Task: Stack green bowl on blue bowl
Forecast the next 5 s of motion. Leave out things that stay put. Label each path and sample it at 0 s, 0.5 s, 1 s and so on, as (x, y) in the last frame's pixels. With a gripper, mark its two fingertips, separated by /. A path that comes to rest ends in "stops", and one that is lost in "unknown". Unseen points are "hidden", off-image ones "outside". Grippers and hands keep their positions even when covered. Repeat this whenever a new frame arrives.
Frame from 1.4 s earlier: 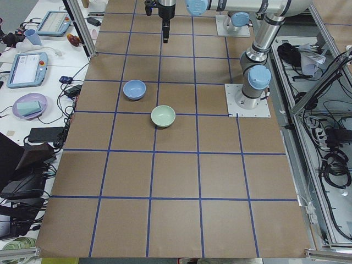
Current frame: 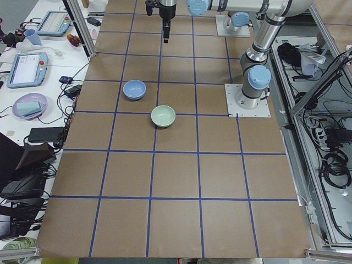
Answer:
robot's left gripper: (166, 44)/(166, 32) (166, 43)/(166, 32) (165, 43)/(165, 31) (163, 52)/(161, 40) (162, 75)/(161, 61) (159, 104)/(158, 89) (159, 123)/(158, 109) (160, 130)/(160, 116) (163, 130)/(163, 116) (165, 131)/(165, 118) (166, 128)/(166, 123)

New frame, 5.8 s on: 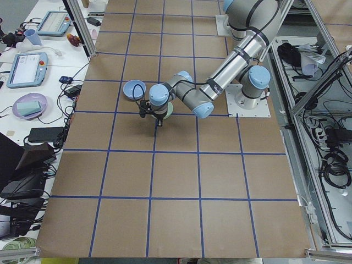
green bowl: (161, 109) (151, 99) (143, 93) (134, 87) stops
robot's left gripper: (160, 120)/(160, 119) (149, 108)/(149, 107) (140, 98)/(140, 97) (134, 95)/(133, 94) (134, 96)/(134, 95) (135, 97)/(134, 96) (136, 100)/(134, 92) (135, 95)/(133, 85) (141, 77)/(140, 65) (151, 47)/(151, 35) (162, 37)/(162, 26)

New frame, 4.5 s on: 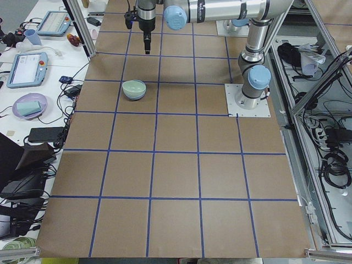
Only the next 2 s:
robot's left gripper: (150, 48)/(150, 36) (162, 37)/(162, 26) stops

